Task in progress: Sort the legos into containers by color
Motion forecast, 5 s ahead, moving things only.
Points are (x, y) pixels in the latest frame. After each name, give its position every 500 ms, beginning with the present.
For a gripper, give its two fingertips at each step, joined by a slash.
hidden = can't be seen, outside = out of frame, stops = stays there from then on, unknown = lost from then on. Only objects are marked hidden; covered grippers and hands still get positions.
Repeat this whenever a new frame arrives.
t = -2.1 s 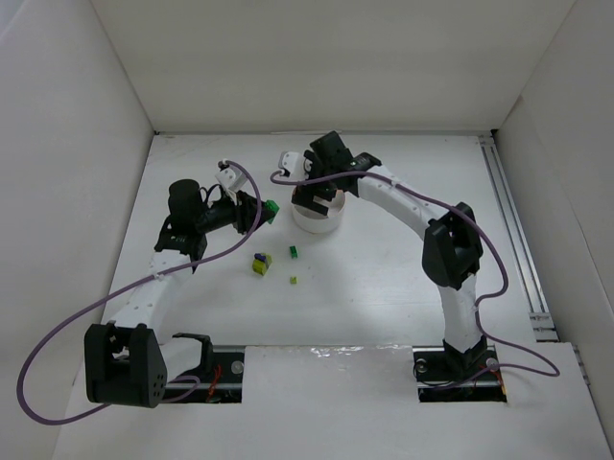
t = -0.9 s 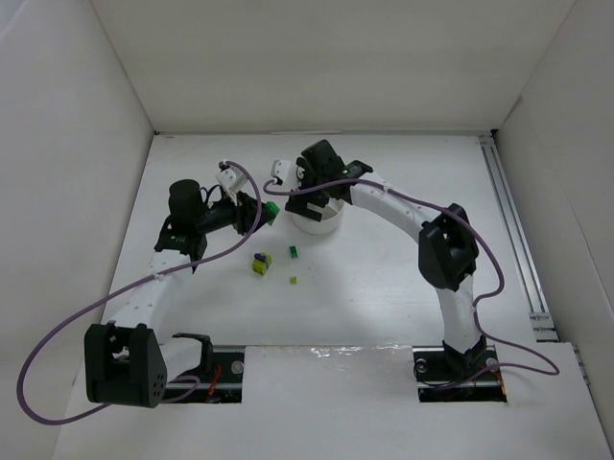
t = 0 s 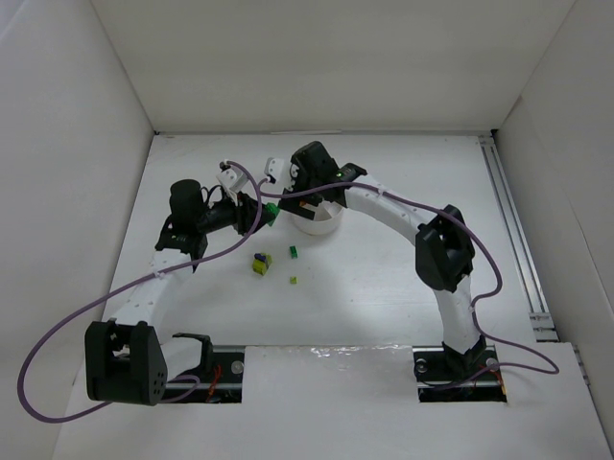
yellow lego brick: (305, 201) (303, 200) (302, 198) (301, 195) (305, 190) stops
large dark green lego brick: (271, 213) (271, 213) (271, 213) (271, 213) (273, 214) (288, 207) (302, 202) (301, 197) (303, 204) (301, 211) hidden
robot's left gripper: (268, 207)/(274, 214) (268, 207)/(274, 214) (268, 207)/(274, 214) (268, 207)/(274, 214) (268, 207)/(274, 214) (281, 206)/(287, 212) (298, 197)/(305, 200) (299, 192)/(306, 195) (299, 199)/(307, 201) (286, 182)/(301, 187) (210, 156)/(233, 155)
robot's right gripper: (299, 210)/(307, 180) (297, 207)/(306, 178) (296, 207)/(305, 178) (291, 199)/(302, 170) (295, 196)/(307, 166) (316, 178)/(338, 155) (345, 152)/(368, 140) (341, 156)/(361, 143) (341, 164)/(361, 150) (330, 195)/(348, 176) (291, 256)/(298, 241)

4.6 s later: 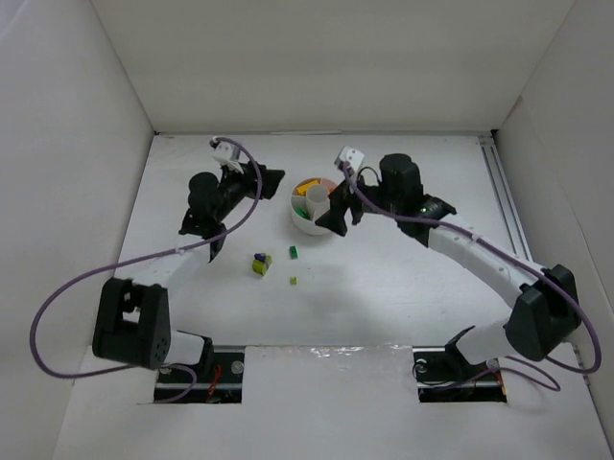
small dark green lego brick: (294, 252) hidden hidden hidden hidden hidden hidden hidden hidden hidden (302, 206)
robot's left gripper: (266, 165)/(282, 170) (203, 167)/(226, 164) (192, 185)/(215, 181) (193, 189)/(216, 185) (194, 189)/(217, 185) (196, 191)/(219, 187) (196, 191)/(219, 188) (200, 192)/(222, 189) (203, 191)/(226, 189) (207, 193)/(229, 191) (211, 198)/(233, 196)
robot's right gripper: (315, 220)/(328, 197) (288, 265)/(297, 249) (280, 264)/(295, 256) (281, 255)/(297, 249) (286, 252)/(302, 247) (289, 256)/(301, 252) (292, 255)/(295, 254) (293, 242)/(297, 240) (301, 228)/(303, 225) (307, 216)/(309, 213) (307, 215)/(309, 212)

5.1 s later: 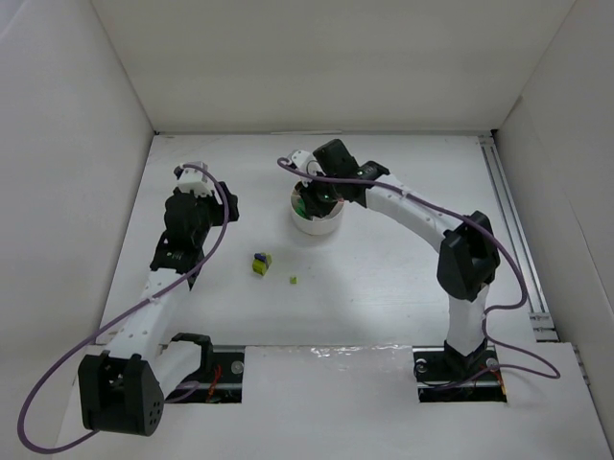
large lime lego brick: (260, 266) (260, 266) (260, 266) (260, 266) (260, 266) (260, 266) (260, 266) (263, 272) (263, 274) (266, 268) (285, 240)
robot's left gripper: (211, 198)/(234, 196) (210, 198)/(244, 196) (206, 202)/(241, 210) (201, 212)/(236, 222) (194, 214)/(230, 218) (194, 209)/(229, 211) (193, 209)/(228, 210) (191, 209)/(226, 209) (190, 208)/(226, 208) (189, 206)/(225, 207) (192, 200)/(228, 202)
robot's right gripper: (307, 213)/(308, 211) (309, 210)/(314, 204) (308, 223)/(312, 195) (304, 245)/(294, 222) (284, 262)/(268, 243) (275, 263)/(257, 244) (271, 267)/(255, 253) (272, 272)/(259, 263) (274, 272)/(262, 264) (272, 271)/(263, 264) (302, 240)/(296, 229)

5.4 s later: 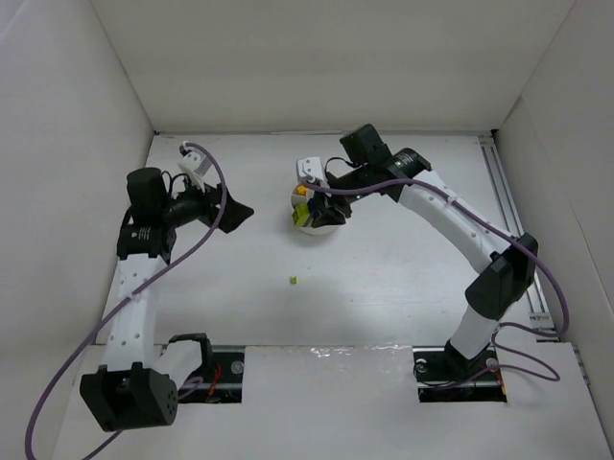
large lime lego brick: (300, 216) (298, 219) (293, 221) (287, 220) (288, 220) (296, 218) (304, 216) (316, 199) (326, 197) (330, 200) (331, 208)
dark blue lego brick: (310, 215) (307, 217) (303, 219) (297, 220) (305, 218) (330, 210) (354, 203) (368, 196) stops
medium lime lego brick: hidden hidden hidden hidden hidden hidden (357, 209) (370, 202) stops
robot's left gripper: (230, 195)/(253, 209) (260, 207)/(270, 232) (276, 207)/(285, 232) (285, 212)/(291, 235) (285, 211)/(290, 226) (286, 214)/(289, 224) (303, 215)/(307, 224) (313, 197)/(318, 205) (323, 198)/(329, 206) (328, 195)/(334, 203) (330, 196)/(336, 204)
robot's right gripper: (312, 224)/(310, 212) (313, 230)/(312, 219) (302, 233)/(300, 221) (297, 232)/(295, 219) (295, 234)/(293, 222) (307, 233)/(307, 222) (356, 214)/(360, 205) (370, 206)/(376, 197) stops

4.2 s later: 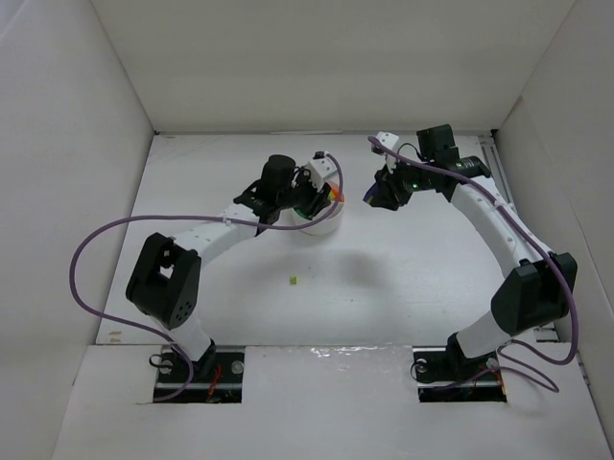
large lime lego brick: (330, 195) (330, 204) (331, 212) (329, 215) (329, 216) (329, 216) hidden hidden hidden hidden hidden
dark blue lego brick: (370, 194) (370, 194) (369, 194) (368, 194) (354, 200) (339, 212) (337, 210) (332, 209) (329, 208) stops
medium lime lego brick: (372, 199) (372, 199) (371, 199) (370, 200) (356, 206) (341, 219) (339, 218) (333, 218) (330, 217) (328, 216) (335, 214)
robot's left gripper: (324, 193)/(330, 201) (330, 197)/(336, 205) (328, 194)/(336, 205) (322, 192)/(330, 203) (328, 200)/(330, 215) (328, 194)/(331, 210) (331, 196)/(334, 215) (331, 194)/(334, 214) (331, 194)/(335, 210) (332, 196)/(334, 208) (332, 196)/(334, 205)
robot's right gripper: (371, 203)/(376, 194) (371, 203)/(376, 194) (370, 203)/(375, 195) (369, 204)/(374, 195) (354, 213)/(355, 203) (341, 224)/(339, 213) (338, 223)/(337, 212) (334, 224)/(333, 213) (330, 221)/(330, 210) stops

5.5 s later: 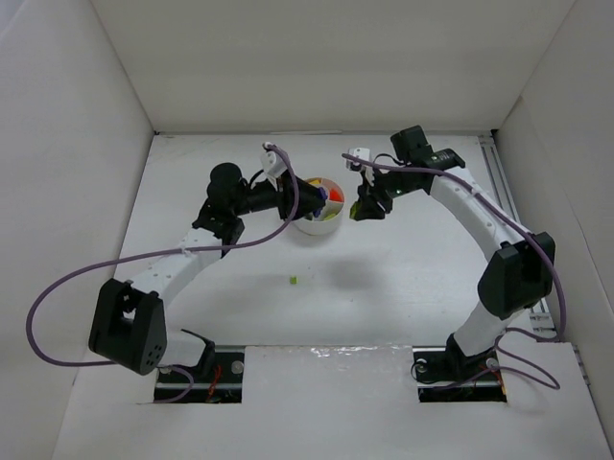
dark blue lego brick: (320, 198) (320, 189) (320, 182) hidden hidden hidden (317, 196) stops
medium lime lego brick: (355, 210) (364, 208) (366, 206) (365, 205) (363, 204) (347, 206) (328, 208) hidden (328, 213) stops
robot's left gripper: (321, 192)/(325, 200) (319, 180)/(325, 184) (319, 173)/(325, 177) (318, 173)/(325, 176) (316, 174)/(324, 178) (302, 161)/(317, 168) (233, 136)/(266, 139) (223, 154)/(256, 152) (228, 157)/(260, 153) stops
robot's right gripper: (355, 217)/(357, 207) (365, 215)/(367, 206) (366, 214)/(368, 205) (366, 213)/(368, 204) (364, 210)/(366, 201) (351, 210)/(354, 201) (325, 214)/(330, 208) (324, 216)/(331, 210) (325, 211)/(333, 206) (325, 209)/(336, 203) (323, 213)/(329, 202)

